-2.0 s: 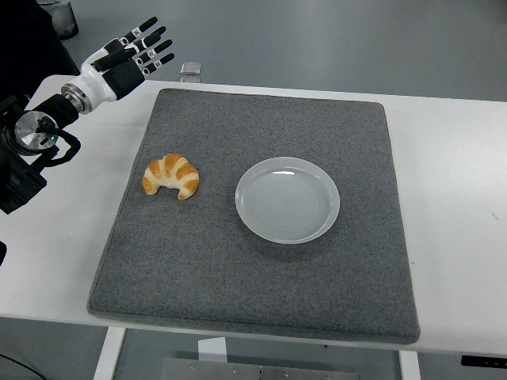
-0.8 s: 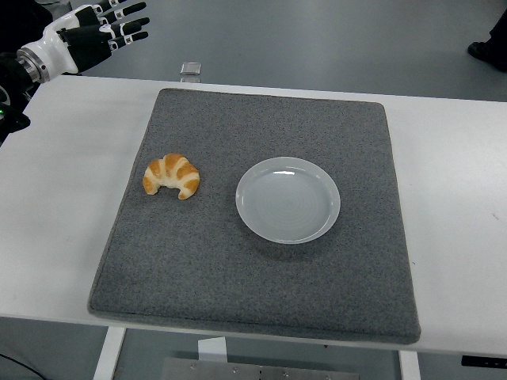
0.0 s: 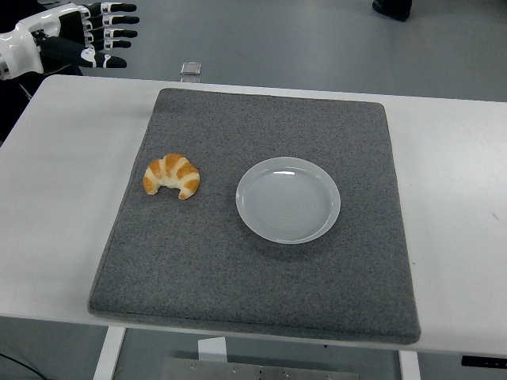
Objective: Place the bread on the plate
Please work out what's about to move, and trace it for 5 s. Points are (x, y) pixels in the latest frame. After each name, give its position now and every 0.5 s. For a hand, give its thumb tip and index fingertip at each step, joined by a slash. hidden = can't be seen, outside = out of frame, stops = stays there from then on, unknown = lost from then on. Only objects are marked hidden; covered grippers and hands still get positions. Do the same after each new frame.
croissant: (171, 174) (171, 174) (171, 174) (171, 174) (171, 174) (171, 174) (174, 171) (170, 162) (169, 110) (178, 45) (235, 48)
white and black robot hand: (126, 63)/(136, 8) (138, 128)/(161, 63) (157, 165)/(178, 100) (168, 186)/(191, 128) (175, 191)/(198, 136) (179, 194)/(202, 141) (181, 189)/(199, 158) (176, 177)/(194, 156) (176, 126)/(194, 104) (186, 65)/(207, 41) (239, 69)/(266, 46)

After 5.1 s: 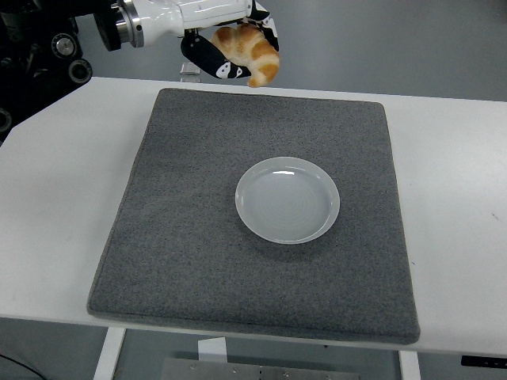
croissant: (246, 51) (277, 93) (289, 145) (287, 177) (284, 190) (283, 190) (278, 188) stops
white and black robot hand: (250, 72)/(278, 49) (279, 112)/(308, 94) (291, 160)/(318, 146) (288, 190)/(313, 177) (284, 203)/(311, 189) (284, 204)/(315, 187) (277, 207)/(326, 163) (279, 132)/(306, 59) (245, 89)/(254, 24) (210, 55)/(209, 7) (176, 23)/(174, 1)

